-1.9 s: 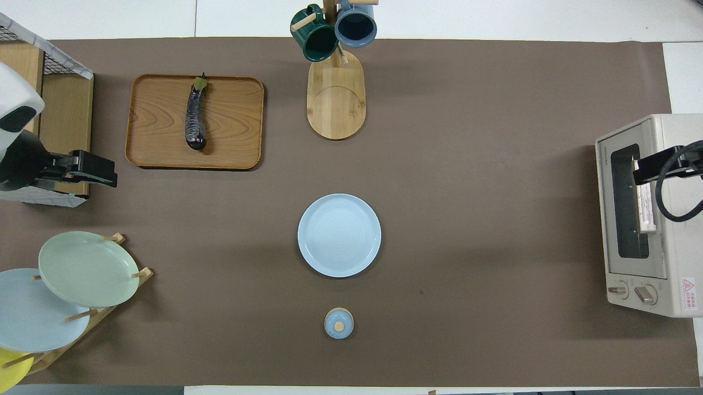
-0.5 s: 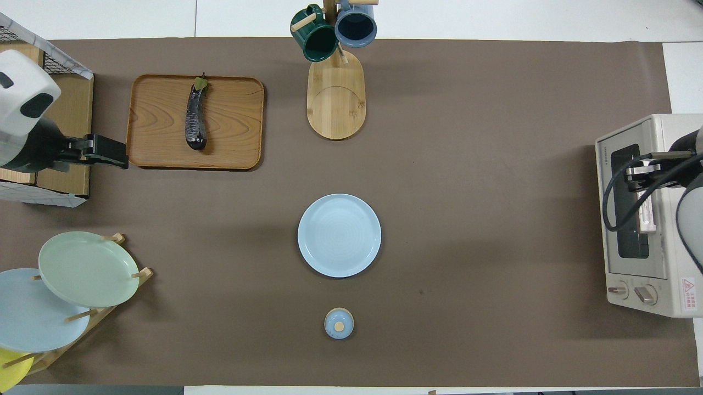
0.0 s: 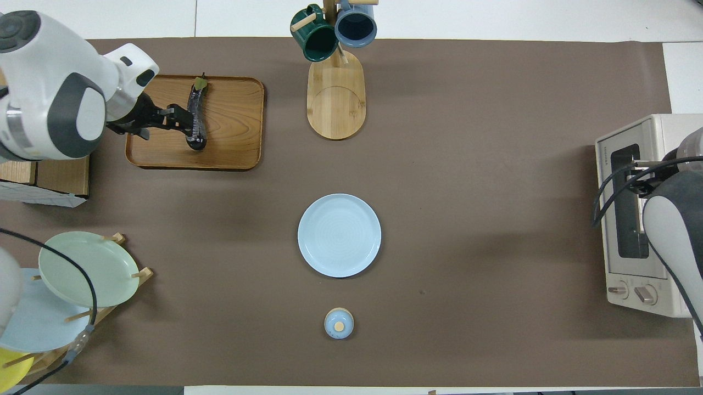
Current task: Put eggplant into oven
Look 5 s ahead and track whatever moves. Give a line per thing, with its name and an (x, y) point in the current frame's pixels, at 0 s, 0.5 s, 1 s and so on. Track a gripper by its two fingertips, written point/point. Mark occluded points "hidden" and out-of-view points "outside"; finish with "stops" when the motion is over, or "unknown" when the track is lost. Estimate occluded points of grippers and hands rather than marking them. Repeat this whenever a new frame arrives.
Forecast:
dark purple eggplant: (196, 113) (196, 113) (196, 113) (200, 117) (191, 109) (237, 158) (309, 216) (336, 232) (338, 233) hidden hidden
oven door with glass window: (632, 201) (632, 201) (631, 201) (597, 201) (575, 204) (571, 206) stops
robot's left gripper: (187, 130)/(147, 134) (211, 117)/(174, 118) (212, 125)/(181, 124) (203, 129)/(187, 128) (192, 121)/(177, 121) (222, 161)/(205, 163) (319, 230)/(302, 233) (344, 247)/(330, 250) (338, 239)/(308, 245) (246, 188)/(203, 194) (149, 174)/(97, 179)
robot's right gripper: (644, 191)/(644, 191) (652, 196)/(651, 196) (651, 200)/(650, 200) (584, 200)/(583, 201) (540, 197)/(540, 197) (524, 199)/(523, 199) (500, 200)/(498, 200) (497, 203)/(473, 201) (471, 207)/(447, 205) (418, 209)/(383, 211) (299, 236)/(267, 236)

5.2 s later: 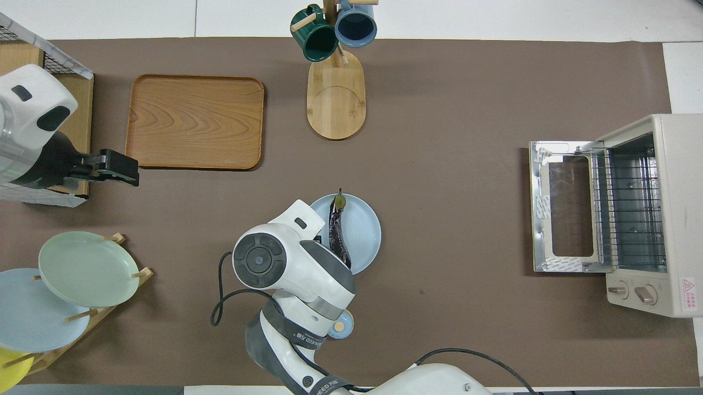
dark purple eggplant: (338, 233) (341, 232) (373, 228) (457, 193) (544, 204) hidden hidden hidden (628, 196) stops
light blue plate: (339, 235) (342, 234) (373, 227) (459, 194) (546, 204) hidden (631, 199) hidden (627, 199) stops
robot's left gripper: (132, 178)/(76, 182) (98, 189)/(35, 193) (113, 179)/(54, 183) (117, 173)/(60, 177) (118, 174)/(60, 177) (117, 176)/(59, 180) (111, 176)/(53, 180) stops
robot's right gripper: (304, 239)/(277, 240) (313, 248)/(297, 250) (334, 236)/(333, 236) (417, 197)/(416, 197) (506, 211)/(505, 211) (576, 207)/(575, 207) (598, 204)/(592, 205) (580, 186)/(549, 194) (501, 202)/(501, 202) (526, 200)/(525, 200) (528, 200)/(528, 201)

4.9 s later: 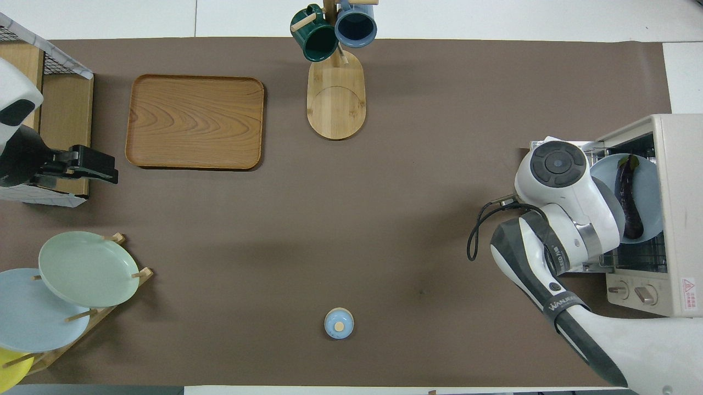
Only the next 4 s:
light blue plate: (627, 199) hidden (650, 199) stops
oven door with glass window: (569, 206) (592, 202) (632, 201) stops
robot's right gripper: (527, 201)/(527, 201) (562, 193)/(561, 194) (654, 191)/(653, 191) (694, 176)/(665, 184) (691, 175)/(635, 190) (692, 179)/(633, 193) (698, 177)/(637, 188) outside/(646, 187) outside/(646, 187)

